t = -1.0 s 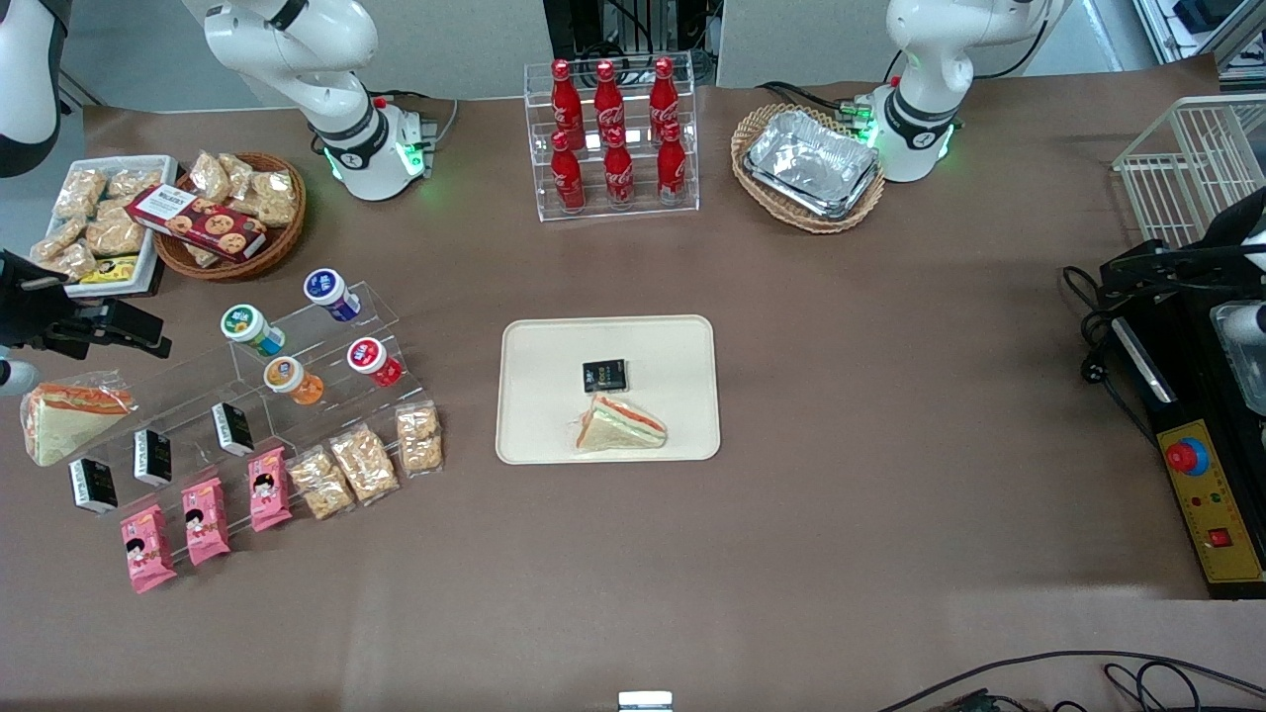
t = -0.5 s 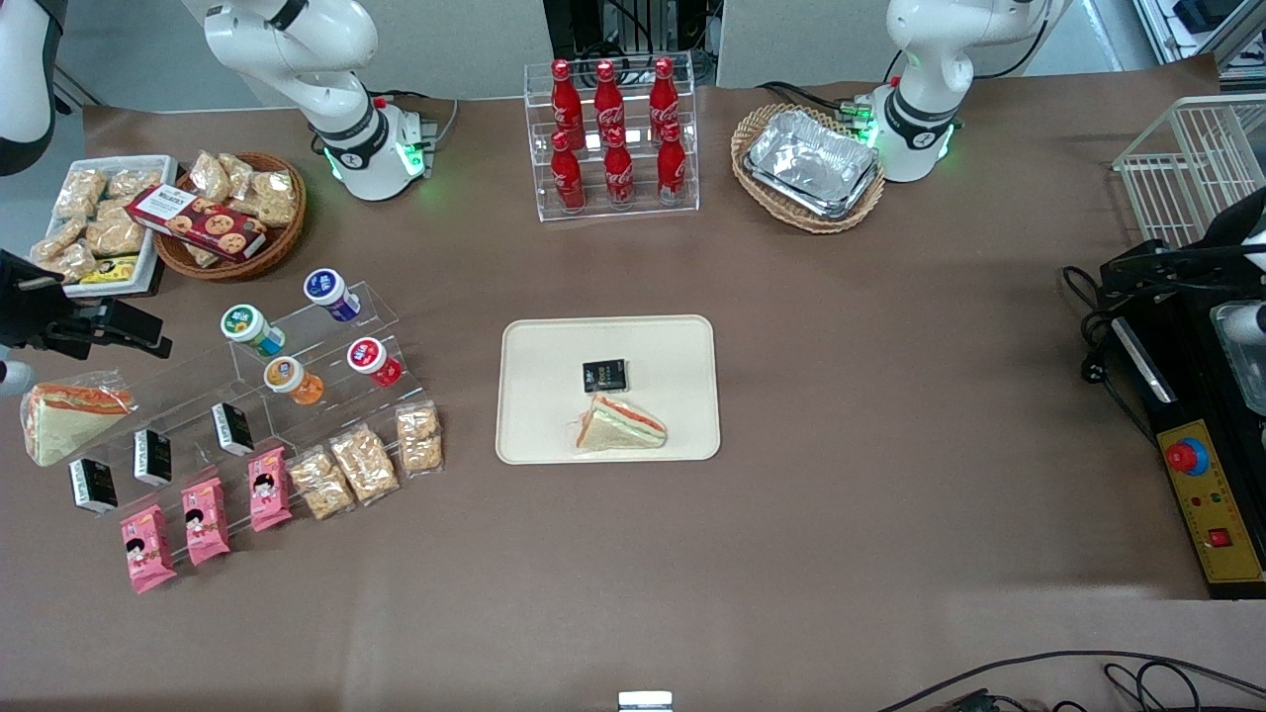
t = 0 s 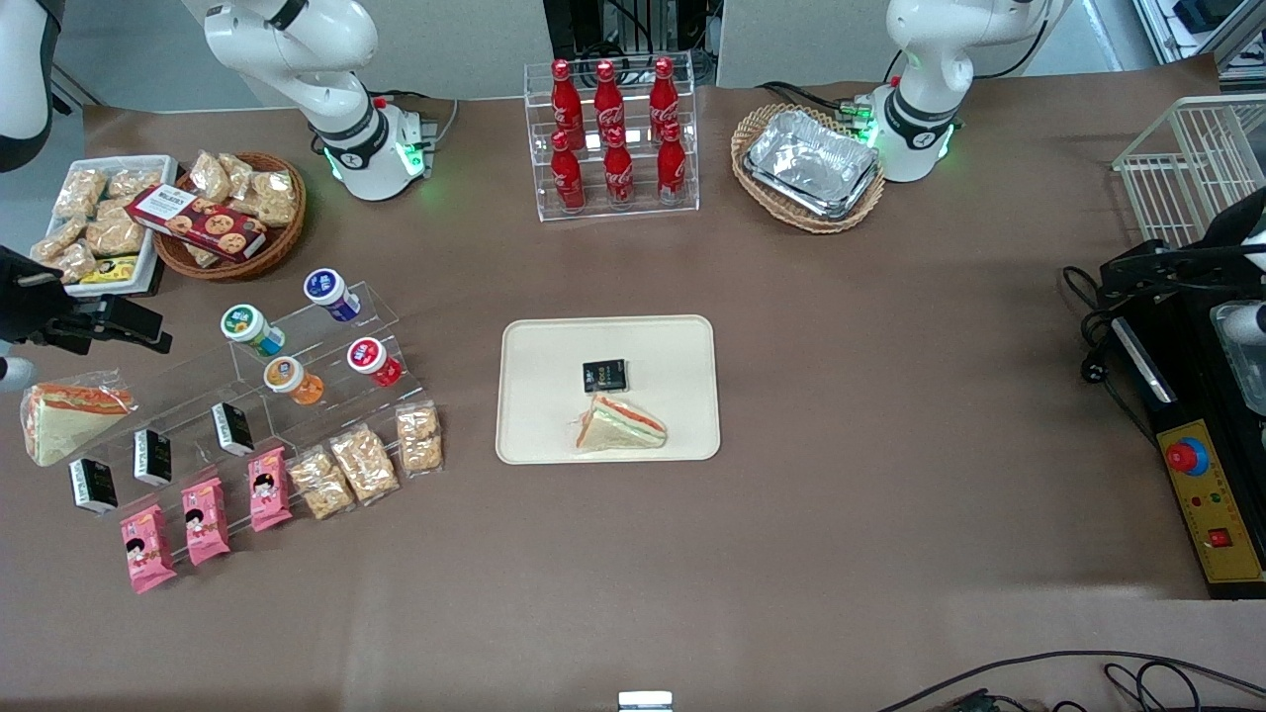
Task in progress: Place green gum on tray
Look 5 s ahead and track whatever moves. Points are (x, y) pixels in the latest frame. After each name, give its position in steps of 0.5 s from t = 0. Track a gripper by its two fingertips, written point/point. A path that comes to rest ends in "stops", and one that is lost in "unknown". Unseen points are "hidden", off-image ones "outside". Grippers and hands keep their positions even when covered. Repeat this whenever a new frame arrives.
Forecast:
green gum bottle: (251, 330) (251, 330) (251, 330) (251, 330) (251, 330) (251, 330) (251, 330) (251, 330) (251, 330) (246, 327) (209, 292)
gripper: (97, 347)/(168, 345) (98, 327)/(170, 325) (96, 306)/(166, 305) (105, 300)/(174, 300) (130, 286)/(195, 282) (170, 304)/(229, 302) (202, 318)/(256, 317) (218, 331)/(270, 330) (233, 330)/(273, 329) (230, 327)/(263, 325) (185, 290)/(222, 286)

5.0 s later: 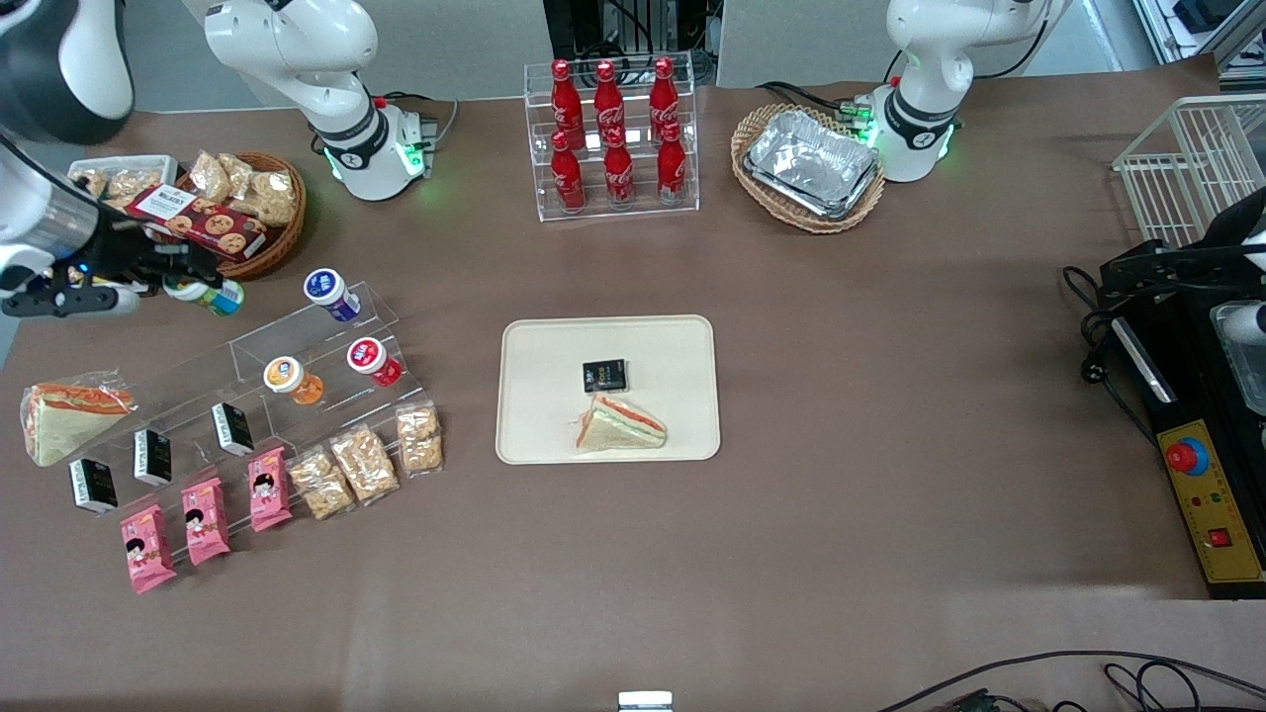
green gum bottle: (206, 289) (302, 302) (399, 314) (492, 328) (518, 352) (526, 376) stops
gripper: (183, 285)/(221, 281) (285, 251)/(326, 249) (396, 280)/(434, 281) (477, 322)/(513, 325) (501, 348)/(535, 351) (505, 373)/(537, 376) (512, 381)/(543, 385) (510, 377)/(558, 385) (481, 389)/(535, 400) (387, 393)/(449, 402) (267, 365)/(335, 371)

